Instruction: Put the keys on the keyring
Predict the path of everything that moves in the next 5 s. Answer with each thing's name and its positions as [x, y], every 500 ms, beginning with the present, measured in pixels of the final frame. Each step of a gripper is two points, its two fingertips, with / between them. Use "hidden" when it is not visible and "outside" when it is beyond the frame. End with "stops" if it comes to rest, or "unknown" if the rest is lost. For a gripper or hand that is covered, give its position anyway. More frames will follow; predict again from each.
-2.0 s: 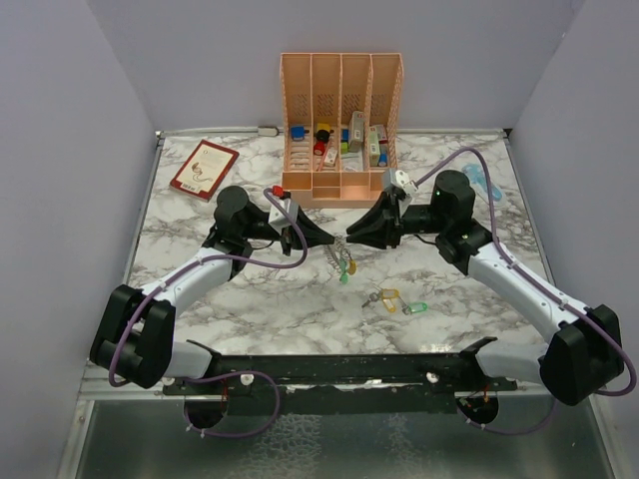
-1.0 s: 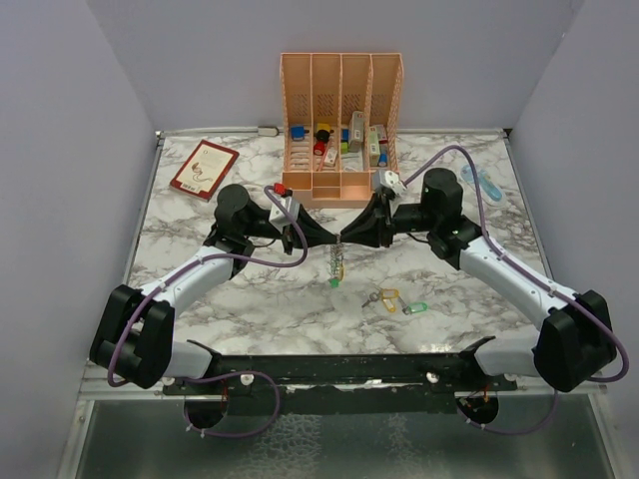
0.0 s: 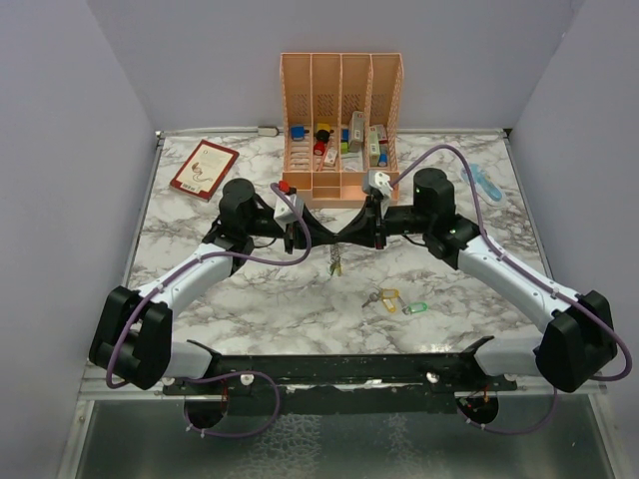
large metal keyring: [334, 253] [333, 255] [335, 248] [329, 244] [327, 246] stops
key with orange-yellow tag: [338, 268] [334, 271] [342, 263] [335, 259] stops
key with yellow tag: [381, 296] [381, 296] [381, 296] [381, 296] [381, 296] [381, 296] [382, 296] [376, 292] [377, 280] [360, 254] [343, 239]
robot's left gripper: [337, 237]/[337, 239] [337, 237]/[337, 237] [333, 231]/[333, 232] [326, 226]/[326, 226] [323, 231]/[324, 232] [322, 231]/[322, 231] [322, 231]/[322, 231] [322, 230]/[322, 230] [321, 231]/[321, 231] [323, 231]/[323, 231] [326, 233]/[326, 233]
robot's right gripper: [336, 238]/[336, 237] [336, 237]/[336, 236] [352, 215]/[359, 202] [369, 260]/[392, 254] [379, 300]/[394, 301] [377, 298]/[386, 299] [379, 296]/[384, 296] [380, 294]/[381, 294] [381, 275]/[382, 275] [362, 245]/[363, 245] [346, 230]/[347, 230]

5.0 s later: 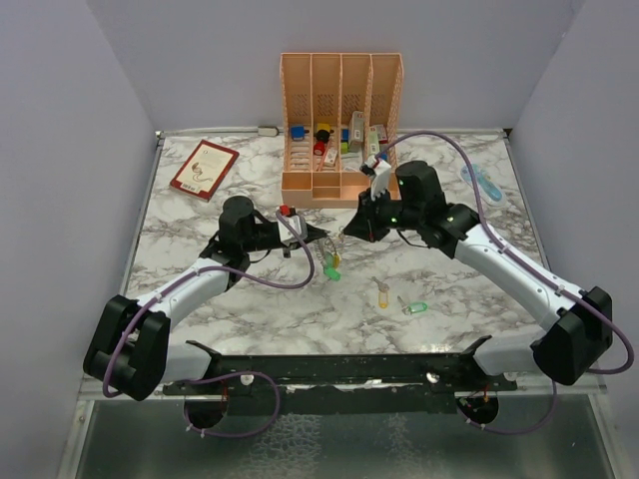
key with yellow tag: [341, 237] [340, 240] [338, 243] [338, 243] [336, 243] [335, 242] [335, 243] [337, 247] [338, 256] stops
robot's left gripper: [327, 233]/[327, 233] [328, 234]/[328, 235] [328, 234]/[328, 234] [328, 234]/[328, 234] [329, 233]/[329, 233] [329, 233]/[329, 234] [330, 232]/[330, 232] [333, 229]/[333, 230] [337, 237]/[337, 237] stops
robot's right gripper: [345, 231]/[345, 230] [332, 235]/[333, 234] [331, 231]/[332, 230] [335, 231]/[336, 231] [337, 230]/[338, 229] [341, 228]/[342, 228] [340, 230]/[341, 230] [342, 233]/[349, 227] [349, 226]/[354, 219] [342, 238]/[344, 231] [339, 241]/[343, 232]

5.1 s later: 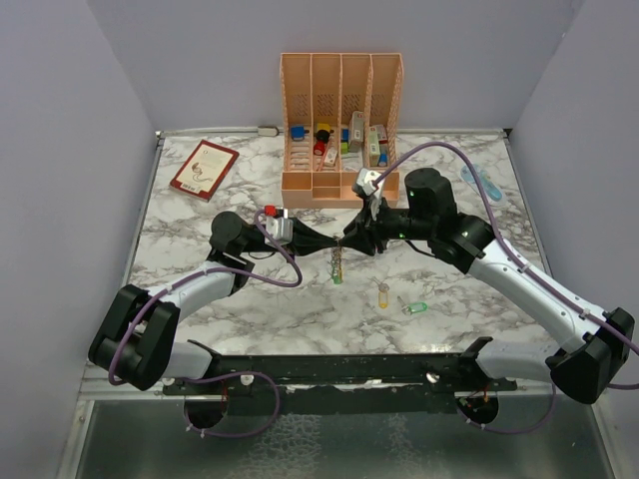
large metal keyring: [336, 256] [336, 256] [335, 258] [343, 257] [353, 243] [347, 220] [357, 227] [348, 232] [345, 229] [348, 230] [347, 236]
key with green tag: [337, 277] [337, 279] [334, 282] [344, 277] [351, 261] [334, 232] [354, 248] [340, 256] [332, 250] [339, 244] [343, 250]
key with orange-yellow tag: [339, 271] [339, 273] [337, 275] [341, 272] [342, 253] [332, 216] [347, 222] [339, 220] [334, 212] [337, 215] [349, 228]
key with yellow tag: [338, 260] [338, 262] [337, 265] [345, 262] [354, 243] [335, 213] [345, 215] [341, 218] stops
robot's left gripper: [338, 241]/[338, 242] [337, 242]/[337, 243] [337, 243]/[337, 244] [337, 231]/[338, 243] [337, 212]/[338, 231] [335, 201]/[338, 219] [341, 202]/[344, 217] [346, 220]/[348, 234] [344, 220]/[344, 221] [340, 222]/[340, 223] [334, 224]/[334, 225]
robot's right gripper: [339, 241]/[343, 232] [339, 241]/[341, 235] [340, 240]/[340, 239] [344, 239]/[345, 238] [359, 218]/[360, 217] [359, 196]/[361, 196] [360, 214]/[361, 215] [355, 213]/[356, 214] stops

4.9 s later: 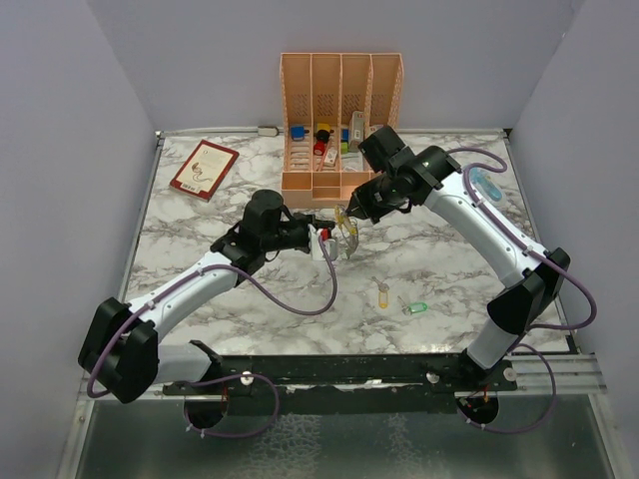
large metal keyring: [348, 236] [342, 237] [337, 231] [336, 229] [339, 231] [340, 229] [340, 229] [340, 229] [339, 228] [338, 228] [332, 228]
key with green tag: [344, 249] [334, 254] [326, 249] [332, 253] [334, 253] [337, 247] [338, 250] [336, 247] stops
key with orange-yellow tag: [349, 228] [344, 231] [337, 230] [337, 226] [339, 222] [339, 221] [338, 222] [337, 223] [335, 226] [332, 229] [330, 233]
key with yellow tag: [339, 217] [332, 218] [326, 217] [327, 213] [332, 212] [335, 214] [335, 215] [335, 216] [335, 219] [332, 223] [330, 226]
robot's left gripper: [335, 225]/[335, 226] [330, 227]/[330, 227] [321, 220]/[321, 220] [314, 225]/[314, 232] [324, 193]/[328, 214] [336, 193]/[341, 213] [336, 198]/[339, 213] [337, 208]/[340, 221] [338, 210]/[340, 219] [339, 213]/[339, 213] [336, 218]/[336, 219]

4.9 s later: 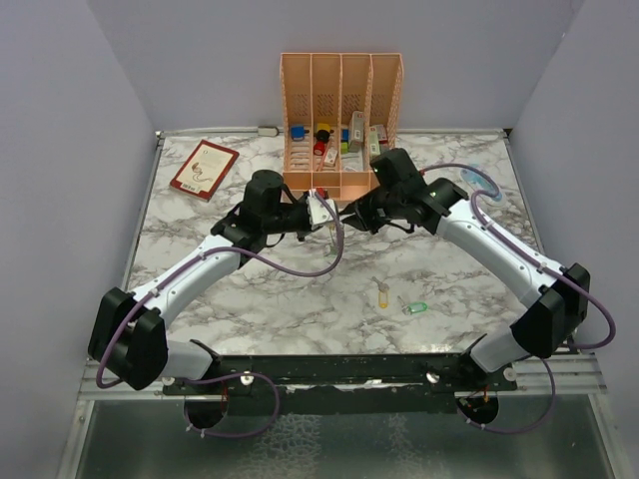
large metal keyring: [333, 228] [324, 230] [334, 237] [344, 247] [347, 245] [349, 248] [348, 254] [347, 254] [346, 253] stops
key with green tag: [333, 247] [327, 253] [336, 263] [358, 241] [357, 243] [357, 248] [349, 280] [348, 275] [347, 271] [346, 275] [357, 247]
key with orange-yellow tag: [332, 232] [323, 237] [334, 239] [352, 237] stops
key with yellow tag: [332, 225] [323, 231] [333, 233] [350, 236] stops
robot's left gripper: [337, 217]/[337, 218] [327, 215]/[327, 215] [338, 221]/[337, 222] [348, 234]/[347, 234] stops
robot's right gripper: [342, 213]/[345, 219] [365, 195]/[392, 205] [361, 239]/[370, 226] [360, 233]/[362, 227] [355, 240]/[357, 234] [354, 241]/[356, 235] [357, 238]/[360, 231] [354, 233]/[357, 226] [355, 238]/[359, 228] [357, 242]/[362, 229] [359, 243]/[363, 231]

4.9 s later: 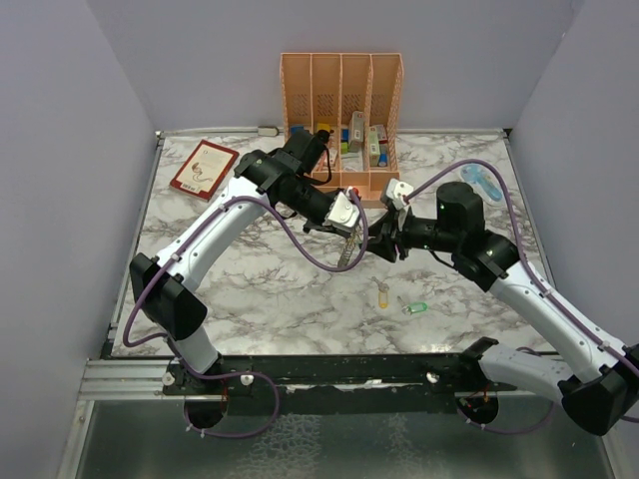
large metal keyring: [347, 249] [348, 249] [349, 254] [350, 251] [351, 246] [353, 240] [357, 240] [354, 239] [359, 236] stops
key with green tag: [357, 246] [353, 249] [352, 278] [354, 264] [356, 249] [363, 237] [366, 261] [354, 256] [365, 256] [364, 256] [368, 259]
key with orange-yellow tag: [352, 241] [353, 239] [352, 242] [353, 242] [354, 240] [359, 233] [370, 234] [362, 230] stops
key with yellow tag: [351, 238] [352, 237] [351, 241] [352, 240] [353, 238] [358, 231] [364, 230] [361, 229] [363, 226] stops
robot's left gripper: [351, 235]/[351, 236] [353, 236]/[352, 236] [353, 235]/[353, 236] [352, 233]/[352, 234] [361, 221]/[358, 231] [364, 210]/[360, 222] [357, 215]/[354, 225] [361, 209]/[359, 217] [360, 215]/[360, 216] [360, 214]/[360, 214] [360, 202]/[359, 209]
robot's right gripper: [360, 244]/[364, 232] [354, 239]/[357, 228] [352, 236]/[354, 232] [351, 234]/[352, 232] [358, 233]/[359, 232] [363, 222]/[363, 221] [364, 219]/[365, 218] [363, 220]/[364, 219] [366, 217]/[366, 216] stops

